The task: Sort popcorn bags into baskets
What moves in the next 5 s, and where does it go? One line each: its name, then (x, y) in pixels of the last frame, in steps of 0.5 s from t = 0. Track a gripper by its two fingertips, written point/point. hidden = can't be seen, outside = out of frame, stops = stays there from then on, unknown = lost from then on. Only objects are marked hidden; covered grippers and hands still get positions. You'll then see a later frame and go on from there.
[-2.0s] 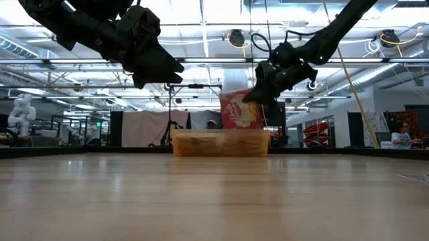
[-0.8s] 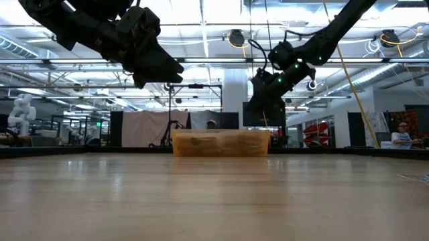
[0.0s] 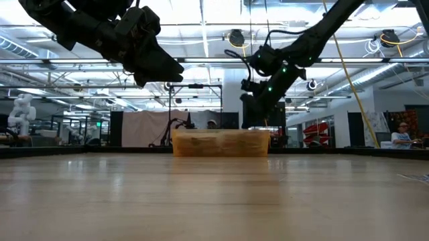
red popcorn bag: hidden hidden hidden hidden hidden hidden (335, 165) (316, 163) (318, 161) (320, 165) (320, 165)
robot's left gripper: (183, 79)/(183, 71) (182, 79)/(183, 71) (187, 71)/(187, 63) (207, 69)/(204, 54) (206, 46)/(201, 31) (206, 45)/(201, 32) (208, 63)/(209, 53) (228, 67)/(231, 60) (235, 97)/(237, 90) (229, 126)/(229, 119) (226, 165)/(228, 161)
robot's right gripper: (245, 126)/(247, 126) (250, 130)/(250, 130) (250, 87)/(250, 88) (326, 61)/(326, 62) outside outside (259, 112)/(259, 112) (292, 144)/(292, 144) (280, 160)/(279, 160) (262, 124)/(261, 124) (265, 94)/(265, 94)

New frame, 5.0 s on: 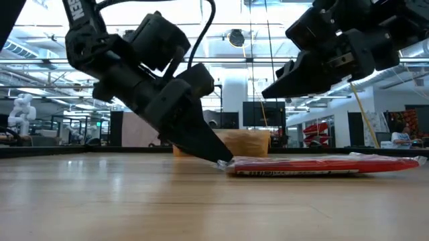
red popcorn bag: (320, 165) (298, 160) (261, 132) (233, 118) (219, 120) (219, 115) (219, 111) (220, 110) (225, 105) (243, 90) (242, 94)
robot's left gripper: (226, 165)/(228, 161) (231, 167)/(231, 167) (222, 99)/(222, 99) (205, 76)/(205, 76) (203, 78)/(203, 78) (206, 63)/(206, 63) (206, 63)/(206, 63) (205, 64)/(205, 64) (204, 69)/(205, 66) (213, 77)/(221, 66) (231, 84)/(233, 82)
robot's right gripper: (265, 94)/(265, 94) (269, 108)/(268, 108) (275, 108)/(275, 108) (297, 126)/(292, 135) (264, 132)/(264, 137) (256, 127)/(261, 135) (262, 141)/(268, 146) (247, 122)/(248, 125) (254, 110)/(253, 111) (277, 89)/(276, 89) (276, 91)/(275, 91)

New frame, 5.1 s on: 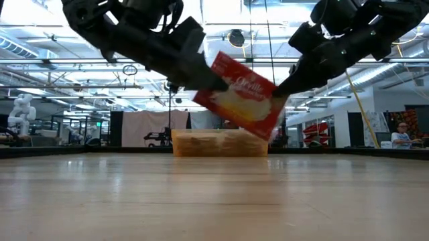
red popcorn bag: (241, 96) (188, 76) (194, 15) (194, 4) (197, 20) (203, 51) (210, 67) (217, 82) (214, 85) (198, 69) (198, 83)
robot's left gripper: (227, 87)/(228, 87) (188, 60)/(188, 59) (178, 1)/(179, 0) outside outside (165, 15)/outside (208, 48)/(212, 33) (226, 81)/(231, 71) (217, 84)/(218, 83) (202, 57)/(203, 56) (199, 48)/(200, 47)
robot's right gripper: (275, 92)/(274, 93) (253, 75)/(254, 78) (205, 51)/(206, 59) (195, 20)/(197, 31) (197, 17)/(197, 18) (232, 75)/(232, 76) (244, 95)/(243, 95) (245, 96)/(244, 97) (246, 96)/(246, 99) (266, 102)/(266, 104) (268, 88)/(268, 90)

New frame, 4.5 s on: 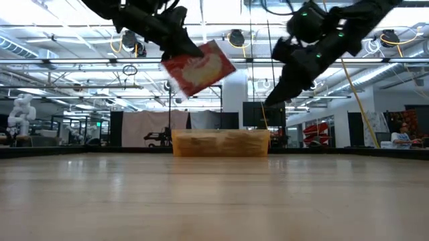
red popcorn bag: (198, 69) (198, 83) (199, 97) (198, 113) hidden hidden hidden hidden hidden hidden hidden
robot's left gripper: (202, 57)/(203, 56) (199, 48)/(200, 47) (198, 81)/(199, 80) (193, 102)/(196, 100) (191, 109)/(194, 107) (208, 106)/(211, 104) (195, 126)/(198, 126) (181, 133)/(184, 133) (191, 94)/(193, 94) (188, 80)/(190, 80) (170, 76)/(170, 76)
robot's right gripper: (266, 102)/(266, 104) (268, 88)/(268, 90) (267, 85)/(267, 87) (267, 85)/(267, 87) (267, 85)/(267, 88) (268, 88)/(268, 90) (266, 85)/(267, 87) (267, 87)/(267, 89) (267, 87)/(267, 89) (271, 81)/(271, 81) (284, 82)/(284, 82)

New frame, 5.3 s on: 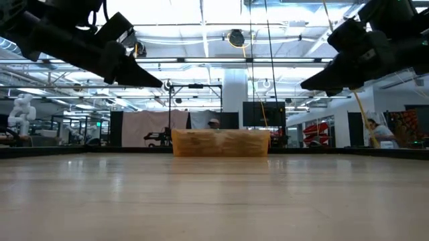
robot's left gripper: (162, 84)/(163, 84) (160, 88)/(160, 88) (157, 83)/(157, 83) (148, 87)/(148, 87) (126, 86)/(126, 86) (122, 86)/(122, 86) (116, 69)/(116, 69) (100, 50)/(100, 50) (85, 45)/(85, 45) (97, 56)/(97, 56) (99, 57)/(97, 56)
robot's right gripper: (302, 84)/(302, 84) (315, 85)/(315, 85) (324, 89)/(324, 89) (340, 77)/(340, 77) (345, 56)/(345, 56) (339, 63)/(339, 63) (339, 62)/(339, 62) (338, 58)/(338, 58) stops

